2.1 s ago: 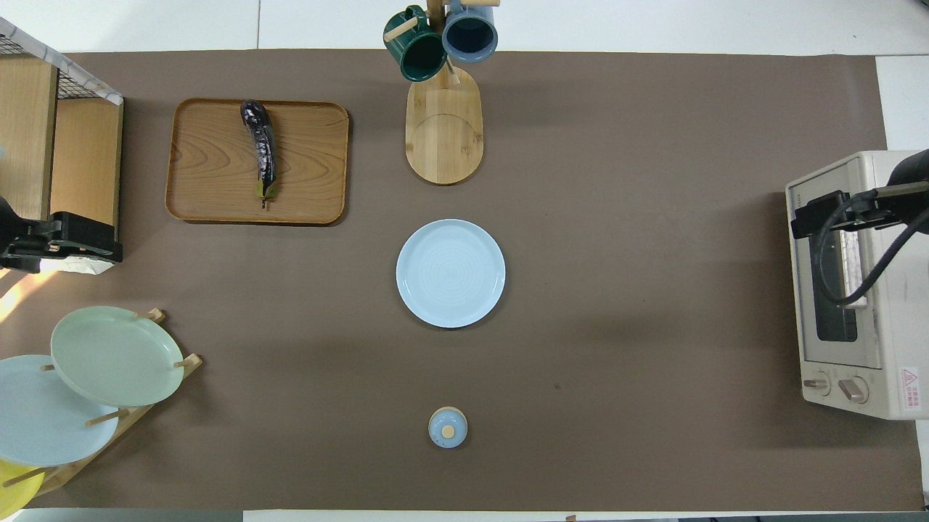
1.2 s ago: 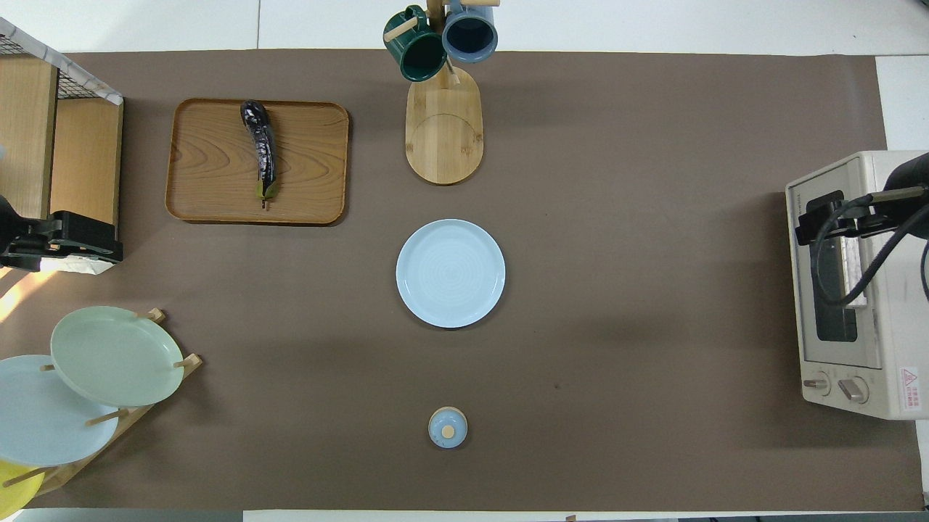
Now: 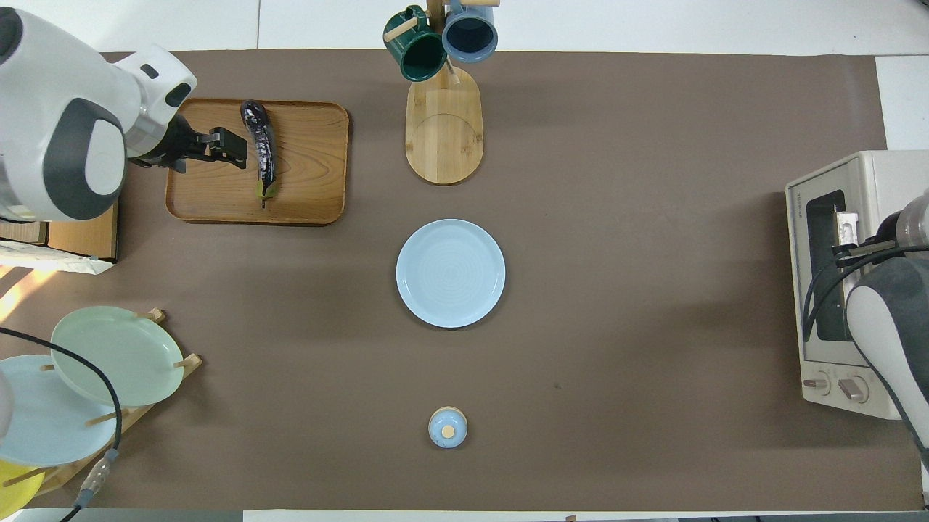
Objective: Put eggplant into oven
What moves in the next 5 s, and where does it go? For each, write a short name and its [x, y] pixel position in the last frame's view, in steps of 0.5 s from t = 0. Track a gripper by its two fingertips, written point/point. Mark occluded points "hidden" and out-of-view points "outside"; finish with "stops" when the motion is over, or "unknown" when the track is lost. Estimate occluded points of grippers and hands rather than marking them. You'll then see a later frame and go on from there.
dark purple eggplant: [263, 148] [263, 148] [263, 148] [263, 148] [261, 148] [335, 197] [411, 247] [437, 265] [444, 267] stops
oven door with glass window: [833, 265] [819, 266] [765, 270] [757, 271] stops
robot's left gripper: [233, 161]/[176, 166] [275, 148]/[226, 152] [285, 154]/[238, 158] [285, 160]/[248, 163] [273, 149]/[259, 151] [285, 162]/[269, 167] [413, 231]/[396, 236] [450, 269]/[436, 272] [458, 269]/[444, 272] [453, 248]/[403, 258] [321, 197]/[262, 209]
robot's right gripper: [858, 255]/[857, 255] [783, 255]/[782, 255] [714, 250]/[713, 250] [697, 254]/[697, 254] [675, 253]/[674, 253] [706, 246]/[702, 246] [780, 266]/[722, 266] [801, 270]/[731, 269] [797, 268]/[728, 269] [768, 256]/[700, 261] [564, 248]/[504, 251]

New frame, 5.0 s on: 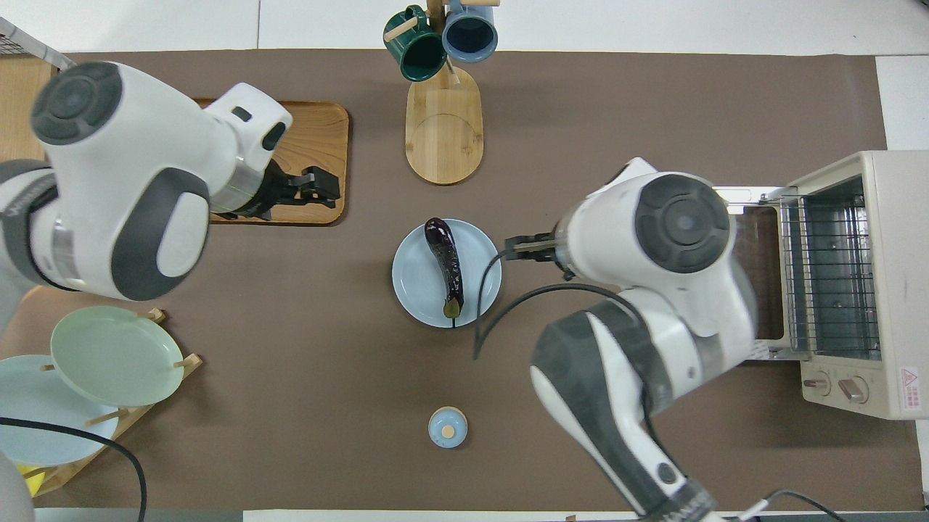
dark purple eggplant: [447, 267] hidden [447, 267] [449, 266] [491, 256] [626, 251] [761, 247] [851, 247] [834, 256] [824, 261] hidden
light blue plate: [447, 273] [447, 273] [447, 273] [452, 272] [492, 262] [623, 261] [754, 260] [840, 262] [826, 268] stops
robot's left gripper: [338, 200]/[280, 212] [216, 204]/[157, 209] [164, 234]/[96, 237] [166, 259]/[97, 260] [136, 257]/[62, 256] [122, 240]/[46, 239] [115, 228]/[39, 228] [116, 243]/[40, 244] stops
robot's right gripper: [585, 247]/[524, 250] [431, 233]/[375, 238] [414, 260]/[376, 266] [413, 273]/[394, 276] [429, 266]/[427, 266] [551, 253]/[549, 253] [730, 277]/[728, 277] [798, 281]/[796, 282] [785, 286]/[781, 287] [782, 265]/[753, 274] [687, 260]/[686, 260]

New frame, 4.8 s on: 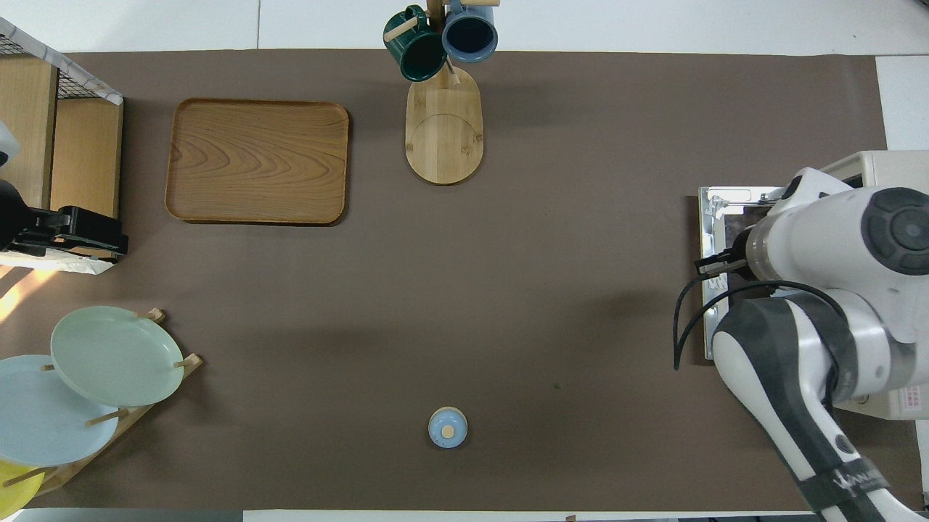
light blue plate: hidden [827, 271] [830, 270] [830, 270] hidden hidden [875, 270] stops
oven door with glass window: [752, 273] [752, 273] [752, 273] [752, 273] [769, 269] [805, 267] [833, 265] stops
robot's right gripper: [718, 260]/[714, 261] [683, 270]/[683, 270] [681, 279]/[681, 280] [693, 280]/[691, 280] [720, 265]/[718, 265] [808, 253]/[804, 255] [850, 268]/[834, 273] [897, 242]/[835, 260] [894, 237]/[821, 252] [887, 219]/[813, 235] [899, 216]/[824, 231]

